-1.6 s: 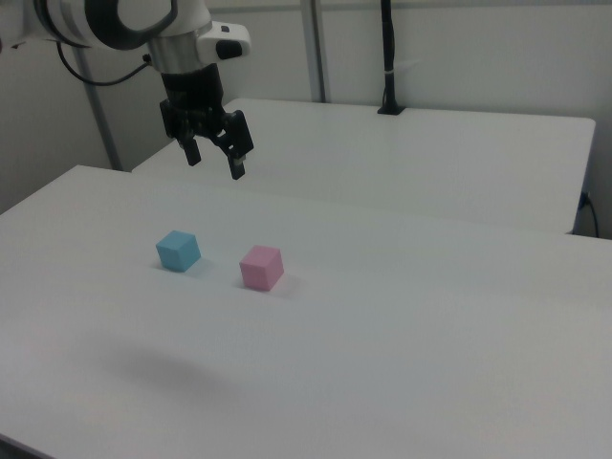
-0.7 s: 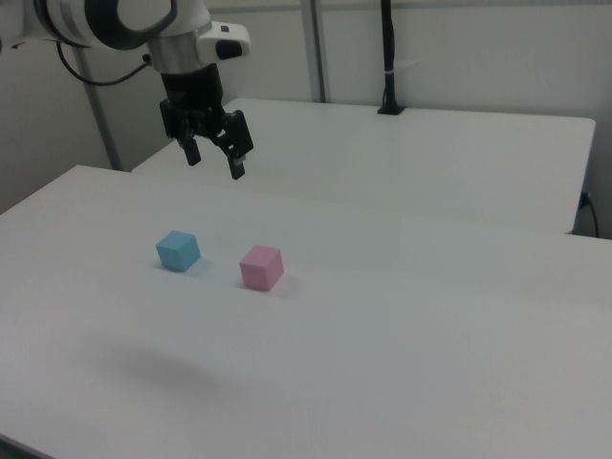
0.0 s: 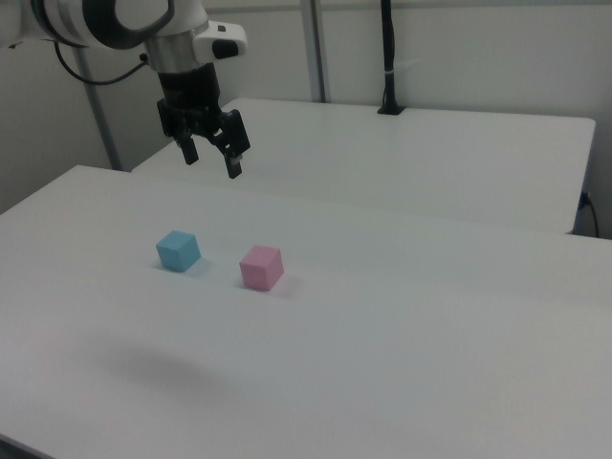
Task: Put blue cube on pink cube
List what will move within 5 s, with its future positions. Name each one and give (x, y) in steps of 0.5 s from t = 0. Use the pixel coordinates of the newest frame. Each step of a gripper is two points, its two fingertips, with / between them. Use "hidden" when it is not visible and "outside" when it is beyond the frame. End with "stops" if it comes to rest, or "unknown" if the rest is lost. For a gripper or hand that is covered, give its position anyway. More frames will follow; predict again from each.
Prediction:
black robot gripper: (191, 162)/(235, 175) (191, 162)/(235, 175) (190, 163)/(234, 174) (184, 168)/(228, 177) (175, 176)/(219, 182) (167, 181)/(210, 188) (161, 185)/(202, 194) (155, 189)/(194, 200) (156, 202)/(191, 214) (159, 218)/(191, 230) (154, 220)/(185, 232)

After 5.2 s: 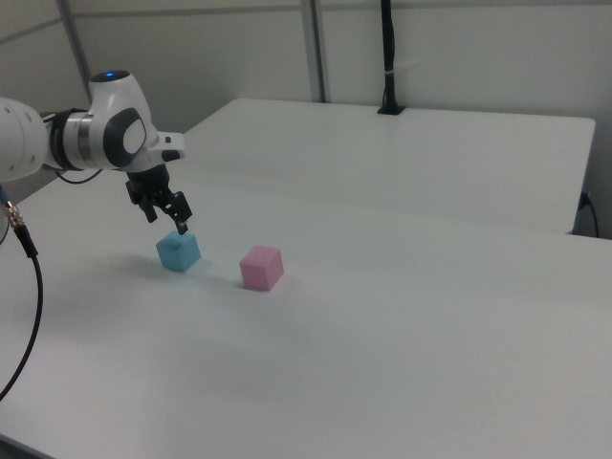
blue cube: (178, 251) (178, 251) (178, 251) (182, 232) (187, 213) (187, 195) (204, 193) (233, 202) (251, 218) (259, 232) (260, 238)
black robot gripper: (152, 220)/(183, 232) (153, 231)/(183, 241) (154, 242)/(184, 250) (161, 225)/(188, 236) (168, 208)/(192, 221) (167, 191)/(196, 202) (183, 189)/(213, 200) (212, 198)/(241, 209) (231, 213)/(260, 224) (239, 228)/(269, 238) (238, 234)/(271, 241)

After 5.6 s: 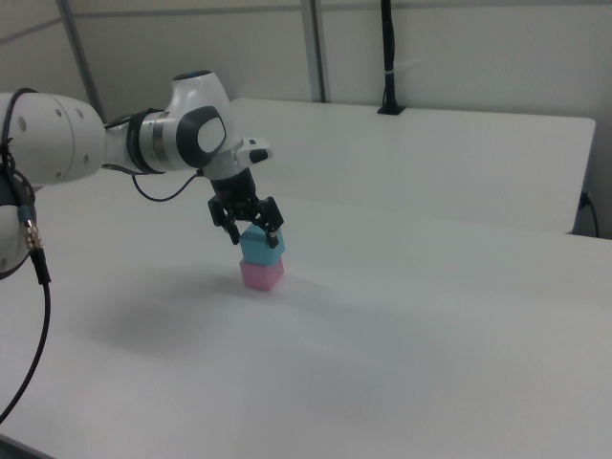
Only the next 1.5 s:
black robot gripper: (236, 242)/(274, 246) (221, 206)/(259, 214) (207, 170)/(244, 182) (199, 151)/(235, 164)

